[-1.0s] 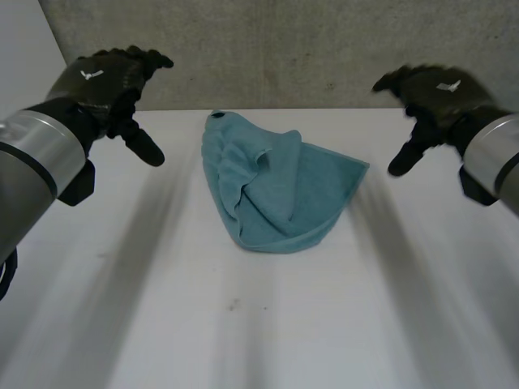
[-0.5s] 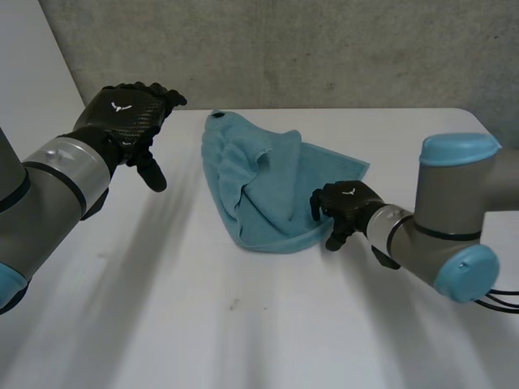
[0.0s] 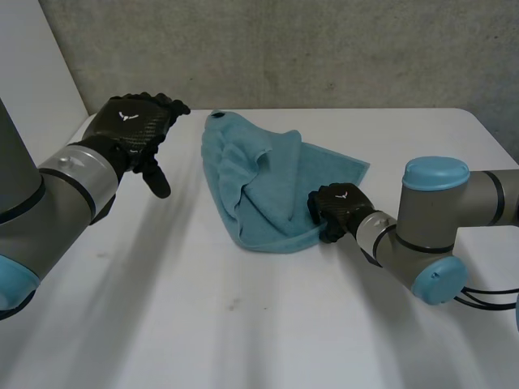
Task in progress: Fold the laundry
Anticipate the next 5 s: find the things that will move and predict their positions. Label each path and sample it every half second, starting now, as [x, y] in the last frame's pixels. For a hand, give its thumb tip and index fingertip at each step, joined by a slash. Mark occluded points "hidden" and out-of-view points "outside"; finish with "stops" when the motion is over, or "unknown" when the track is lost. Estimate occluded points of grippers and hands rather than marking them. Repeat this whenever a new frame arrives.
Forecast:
teal towel: [274, 185] [272, 169] [267, 178] [249, 185] [247, 207] [237, 203] [239, 208] [248, 207] [250, 147] [237, 100] [254, 207]
left hand: [164, 193]/[187, 111] [212, 215]/[245, 146] [228, 235]/[252, 200] [209, 233]/[226, 202] [199, 263]/[211, 231] [192, 216]/[205, 177] [182, 198]/[198, 158] [169, 204]/[180, 171] [188, 216]/[197, 190] outside [163, 251]/[172, 223]
right hand: [325, 237]/[315, 220] [332, 181]/[323, 170] [334, 173]/[327, 158] [339, 173]/[329, 147] [345, 213]/[327, 158] [335, 237]/[318, 180] [331, 212]/[330, 194] [374, 165]/[369, 153] [358, 211]/[346, 199] outside [363, 248]/[353, 227]

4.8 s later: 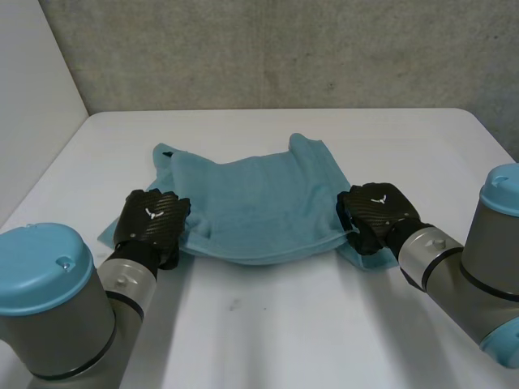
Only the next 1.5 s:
left hand: [172, 261]/[182, 231] [149, 235]/[156, 211] [140, 227]/[147, 205] [141, 229]/[148, 207]
right hand: [352, 238]/[347, 228] [380, 264]/[361, 227] [388, 270]/[367, 228] [376, 260]/[363, 233]

